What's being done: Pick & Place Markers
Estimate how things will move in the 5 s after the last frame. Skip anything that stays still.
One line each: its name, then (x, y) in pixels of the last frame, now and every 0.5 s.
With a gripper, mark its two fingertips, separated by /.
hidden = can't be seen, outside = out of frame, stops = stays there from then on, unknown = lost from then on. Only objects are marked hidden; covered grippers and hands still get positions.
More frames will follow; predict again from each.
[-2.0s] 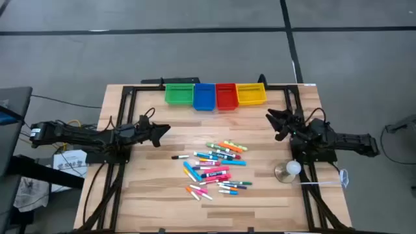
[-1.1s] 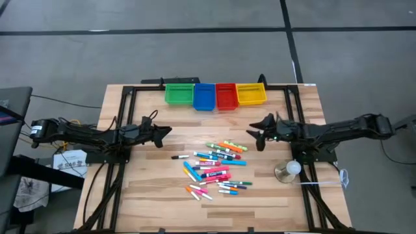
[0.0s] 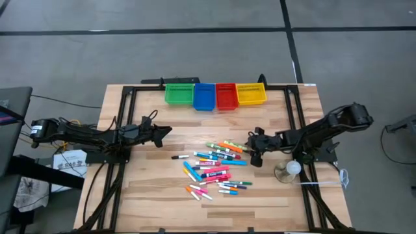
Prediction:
light green highlighter: (235, 145) (235, 145) (235, 145) (234, 144) (234, 141) (235, 122) (241, 100) (250, 88) (250, 93) (250, 96) (250, 98)
robot's right gripper: (244, 151)/(245, 145) (244, 152)/(245, 145) (244, 150)/(245, 146) (244, 149)/(244, 147) (242, 147)/(242, 145) (241, 132)/(241, 130) (252, 102)/(252, 100) (261, 91)/(262, 89) (258, 98)/(259, 97) (258, 99)/(259, 97) (259, 98)/(262, 93)

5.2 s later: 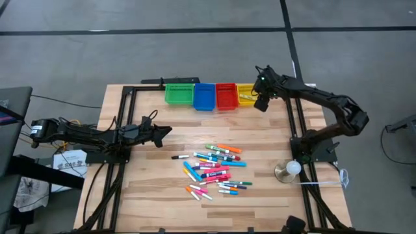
robot's left gripper: (171, 128)/(172, 129) (171, 128)/(172, 129) (171, 128)/(172, 129) (171, 128)/(172, 129) (173, 132)/(174, 134) (174, 148)/(173, 151) stops
robot's right gripper: (260, 95)/(262, 90) (258, 92)/(261, 88) (247, 110)/(247, 105) (242, 120)/(243, 114) (236, 133)/(237, 128) (232, 149)/(233, 144) (233, 153)/(235, 149) (233, 152)/(235, 148) (232, 149)/(233, 145) (233, 151)/(235, 146) (235, 152)/(237, 147)

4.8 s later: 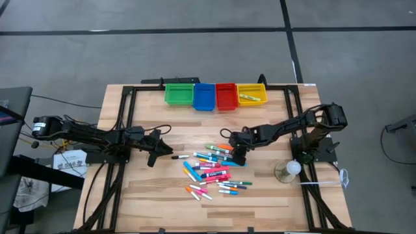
orange highlighter: (229, 148) (229, 147) (229, 146) (228, 145) (220, 141) (202, 132) (194, 128) (194, 127) (194, 127) hidden hidden
robot's left gripper: (173, 151)/(173, 153) (173, 151)/(173, 153) (173, 151)/(173, 153) (173, 151)/(173, 153) (173, 151)/(173, 153) (173, 151)/(173, 153) (176, 147)/(175, 149) (174, 141)/(173, 143) stops
robot's right gripper: (234, 151)/(236, 147) (235, 152)/(236, 147) (235, 150)/(236, 148) (235, 150)/(236, 148) (227, 146)/(228, 143) (206, 136)/(207, 132) (202, 133)/(203, 130) (202, 133)/(203, 130) (212, 131)/(212, 128) (247, 112)/(248, 109) (259, 97)/(260, 94)

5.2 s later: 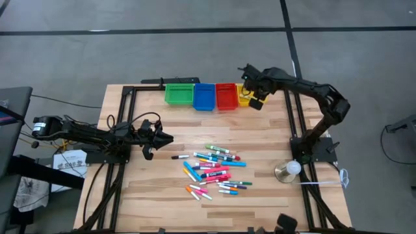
orange highlighter: hidden (253, 86) (254, 88) (252, 95) (251, 103) hidden (251, 103) stops
light green capped white marker: (217, 149) (217, 149) (217, 149) (217, 149) (217, 149) (217, 149) (217, 149) (217, 149) (217, 149) (218, 145) (219, 139)
robot's left gripper: (174, 138)/(174, 141) (174, 138)/(174, 140) (175, 135)/(174, 137) (175, 135)/(174, 137) (174, 139)/(173, 141) (171, 152)/(169, 154) (174, 154)/(173, 156) stops
robot's right gripper: (260, 94)/(261, 91) (258, 89)/(260, 87) (259, 90)/(260, 87) (258, 91)/(259, 86) (252, 95)/(256, 90) (234, 132)/(236, 128) (235, 163)/(237, 158) (236, 171)/(238, 166) stops

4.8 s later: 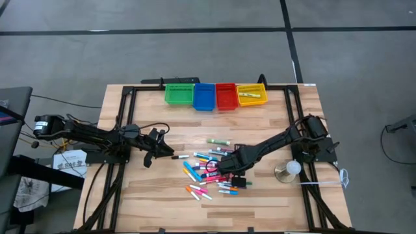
light green capped white marker: (218, 142) (220, 135) (220, 134) (220, 132) (220, 130) (220, 128) hidden hidden hidden hidden hidden
robot's right gripper: (237, 169)/(237, 165) (235, 164)/(235, 160) (235, 164)/(235, 160) (236, 164)/(237, 161) (239, 165)/(239, 162) (229, 165)/(229, 163) (205, 153)/(205, 150) (192, 143)/(192, 140) stops

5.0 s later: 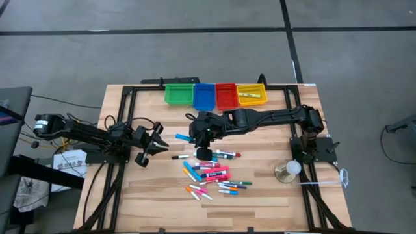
blue highlighter: (188, 138) (191, 131) (210, 99) (247, 88) (252, 92) (251, 91) (250, 96) stops
robot's left gripper: (170, 146)/(169, 149) (172, 138)/(171, 141) (174, 130)/(173, 133) (174, 130)/(174, 132) (174, 127)/(174, 129) (174, 127)/(174, 129) (174, 127)/(174, 129) (174, 126)/(174, 129) (173, 124)/(174, 126) (176, 138)/(175, 140) (173, 159)/(171, 161)
robot's right gripper: (190, 142)/(190, 139) (192, 133)/(192, 131) (213, 101)/(214, 99) (251, 89)/(252, 87) (255, 96)/(255, 95) (252, 92)/(253, 89) (252, 92)/(253, 89) (252, 93)/(255, 87) (231, 97)/(233, 91) (218, 128)/(217, 121) (221, 154)/(221, 147)

